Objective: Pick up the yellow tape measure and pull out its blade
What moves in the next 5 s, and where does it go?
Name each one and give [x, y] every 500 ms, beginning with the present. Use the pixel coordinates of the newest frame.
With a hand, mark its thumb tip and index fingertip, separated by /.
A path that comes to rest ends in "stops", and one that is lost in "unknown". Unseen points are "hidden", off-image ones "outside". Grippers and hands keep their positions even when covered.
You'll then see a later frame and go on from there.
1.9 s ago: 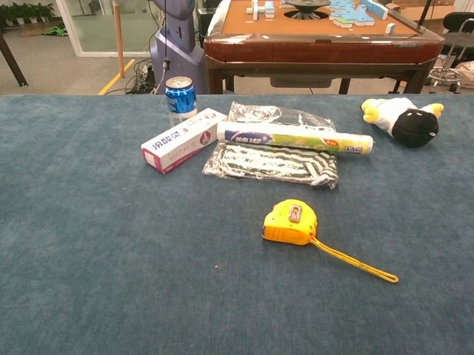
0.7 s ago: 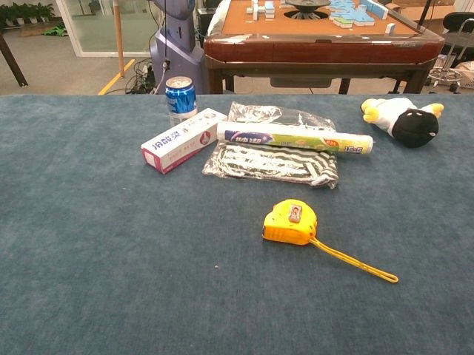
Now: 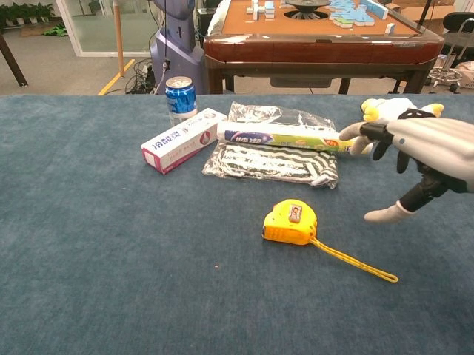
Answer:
yellow tape measure: [290, 223] [290, 223] [291, 221] [292, 214] [295, 213] [295, 213] [295, 213] [295, 213] [293, 212] [282, 196] [250, 150]
right robot hand: [366, 217]/[341, 137] [315, 229]/[292, 152] [292, 239]/[273, 167] [294, 233]/[277, 164] [307, 236]/[284, 169] [305, 234]/[285, 178] [296, 231]/[278, 182] [296, 233]/[280, 190] [296, 231]/[281, 192] [285, 215]/[273, 174] [251, 171]/[245, 129]

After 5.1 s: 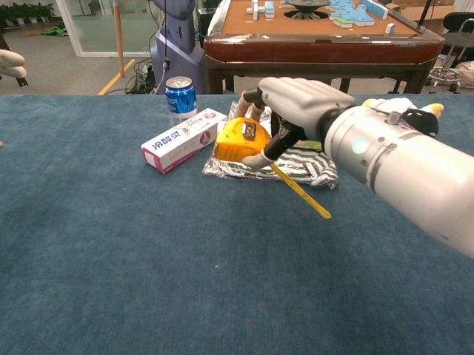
yellow tape measure: [242, 140] [196, 125] [164, 119] [159, 120] [153, 123] [148, 128] [146, 131] [149, 128] [154, 127] [159, 128] [164, 129]
left robot hand: [1, 144]/[23, 61] [59, 124]/[63, 53] [94, 123]/[90, 57] [111, 128]/[106, 62] [133, 132]/[125, 65] [142, 132]/[133, 67] [137, 133]/[125, 70] [134, 138]/[124, 72] [130, 136]/[120, 71] [122, 132]/[111, 71] [115, 128]/[110, 83]
right robot hand: [244, 160]/[238, 118] [196, 145]/[200, 104] [164, 139]/[173, 97] [158, 140]/[168, 98] [152, 142]/[163, 101] [145, 148]/[156, 107] [144, 149]/[156, 109] [147, 146]/[159, 106] [152, 146]/[163, 106] [158, 147]/[169, 107] [162, 147]/[173, 108]

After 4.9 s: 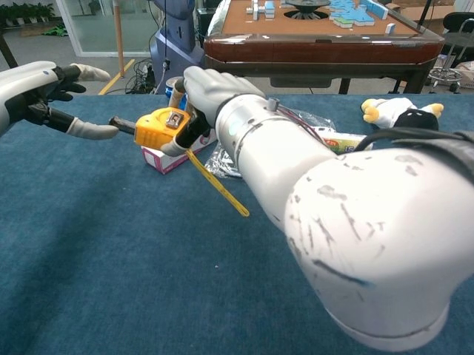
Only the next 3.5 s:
yellow tape measure: [163, 129] [166, 127] [171, 127] [175, 129] [189, 133] [225, 138] [267, 150] [303, 159]
left robot hand: [117, 130]/[110, 78] [104, 121]/[113, 104] [98, 118]/[101, 107] [93, 112]/[93, 106] [84, 112]/[83, 106] [58, 112]/[58, 104] [38, 112]/[40, 105] [20, 115]/[22, 107]
right robot hand: [161, 148]/[173, 108] [164, 145]/[176, 106] [169, 144]/[180, 105] [173, 146]/[184, 107] [187, 151]/[196, 112] [225, 157]/[228, 117] [268, 167]/[266, 127] [304, 176]/[300, 136]

